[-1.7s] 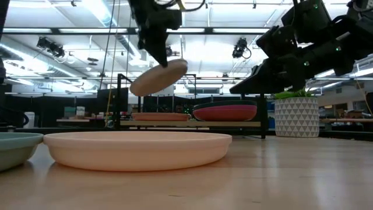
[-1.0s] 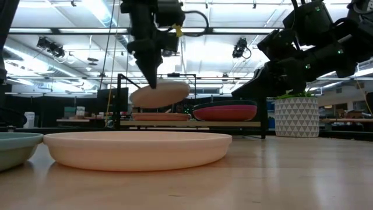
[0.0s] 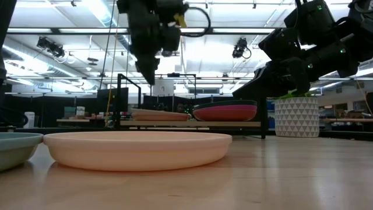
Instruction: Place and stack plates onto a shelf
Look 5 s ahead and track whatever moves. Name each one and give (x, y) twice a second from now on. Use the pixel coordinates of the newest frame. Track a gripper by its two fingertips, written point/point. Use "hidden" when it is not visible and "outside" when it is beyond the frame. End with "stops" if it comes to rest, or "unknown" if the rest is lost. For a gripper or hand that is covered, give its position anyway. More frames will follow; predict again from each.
peach plate: (138, 150) (138, 150) (138, 150) (138, 150) (149, 132) (163, 109) (166, 96) (159, 104) (156, 111) stops
robot's left gripper: (152, 83)/(151, 79) (136, 85)/(139, 82) (145, 121)/(151, 121) (147, 138)/(149, 140) (147, 128)/(147, 128) (159, 87)/(160, 87) (144, 90)/(145, 90) (138, 92)/(143, 91) (165, 75)/(166, 72) (86, 111)/(77, 106) (45, 139)/(21, 138)

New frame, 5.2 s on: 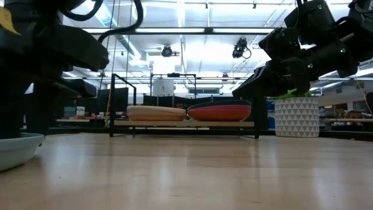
pale green plate: (12, 150) (76, 93) (158, 84) (162, 89) (158, 95) (158, 101) (157, 107) stops
robot's left gripper: (36, 148)/(11, 148) (115, 96)/(114, 96) (159, 74)/(159, 74) (142, 81)/(143, 81) (141, 82)/(142, 82) (140, 84)/(144, 84) (177, 82)/(177, 81) (180, 86)/(177, 87) (157, 93)/(152, 93) (148, 105)/(144, 105) (149, 104)/(145, 105)
robot's right gripper: (233, 94)/(232, 94) (232, 93)/(232, 93) (232, 94)/(232, 93) (232, 94)/(231, 94) (232, 94)/(232, 94) (232, 93)/(231, 93) (233, 92)/(232, 92) (252, 113)/(252, 113) (346, 109)/(335, 111) outside outside

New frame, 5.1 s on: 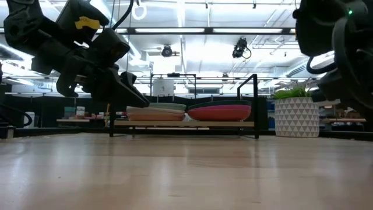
blue plate: hidden (332, 115) (245, 85) (209, 68) (218, 87) (223, 100) (224, 104) stops
robot's left gripper: (149, 104)/(145, 105) (150, 102)/(146, 102) (148, 106)/(144, 106) (153, 97)/(149, 96) (152, 100)/(148, 99) (151, 102)/(148, 102) (147, 95)/(146, 96) (125, 39)/(125, 38) (111, 4)/(111, 4) (94, 15)/(94, 15) (91, 29)/(91, 29)
robot's right gripper: outside (350, 120)/(349, 120) (242, 81)/(242, 82) (217, 69)/(218, 69) (220, 85)/(221, 85) (227, 91)/(228, 92) (220, 81)/(220, 83) (219, 60)/(219, 61) (250, 29)/(249, 32) (275, 24)/(274, 28) (280, 46)/(280, 49)

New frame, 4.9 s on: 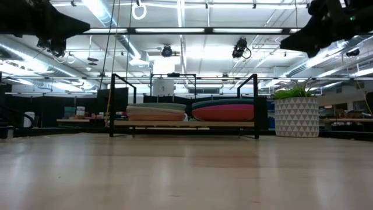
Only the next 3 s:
robot's left gripper: (90, 26)/(90, 26) (95, 39)/(95, 39) (92, 31)/(92, 30) stops
robot's right gripper: (280, 43)/(279, 46) (280, 62)/(279, 64) stops

